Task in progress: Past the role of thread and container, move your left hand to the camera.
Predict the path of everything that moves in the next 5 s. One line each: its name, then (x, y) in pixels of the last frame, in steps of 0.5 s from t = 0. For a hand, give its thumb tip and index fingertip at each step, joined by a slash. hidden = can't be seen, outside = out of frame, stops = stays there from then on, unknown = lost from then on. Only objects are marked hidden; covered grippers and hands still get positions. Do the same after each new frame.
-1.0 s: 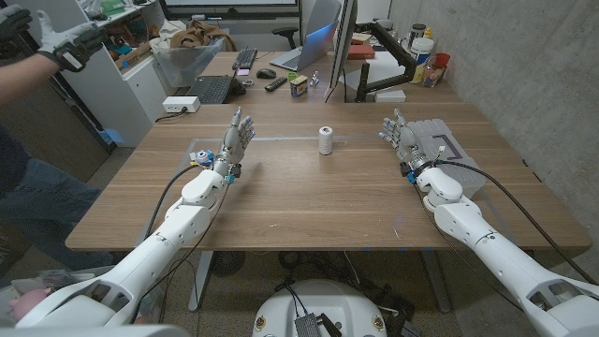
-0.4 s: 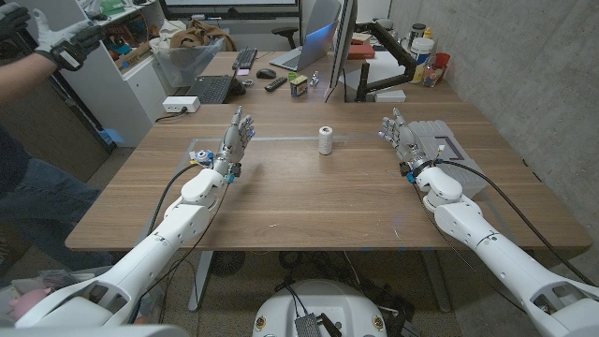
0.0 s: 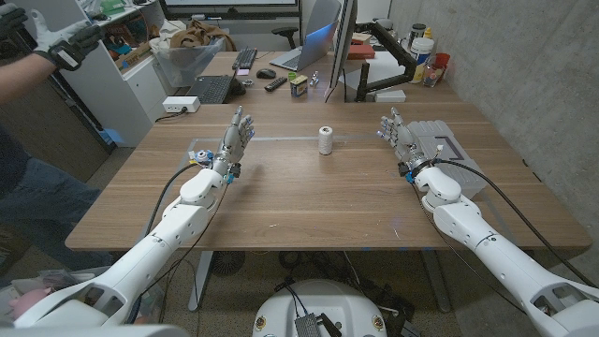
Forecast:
left robot hand: (241, 107)/(249, 116) (239, 110)/(246, 119) (236, 110)/(242, 119) (234, 109)/(240, 118) (232, 109)/(237, 117) (229, 110)/(232, 116) (225, 110)/(227, 116) (220, 111)/(222, 116) (217, 112)/(216, 117) (214, 112)/(211, 116) (211, 112)/(206, 113)

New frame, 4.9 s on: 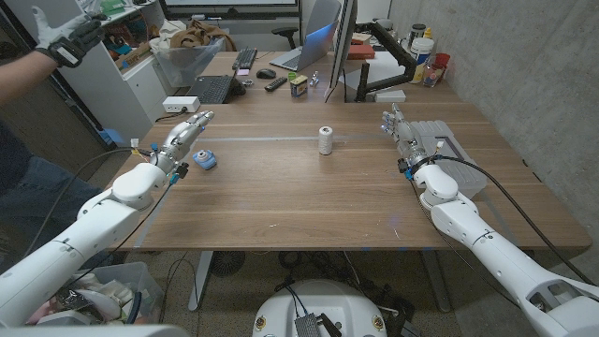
left robot hand: (212, 112)/(207, 114) (208, 112)/(202, 110) (205, 112)/(197, 108) (203, 112)/(194, 107) (202, 113)/(190, 106) (201, 117)/(189, 108) (203, 120)/(191, 110) (209, 124)/(197, 113) (212, 129)/(200, 119) (215, 134)/(204, 123) (214, 139)/(203, 129)

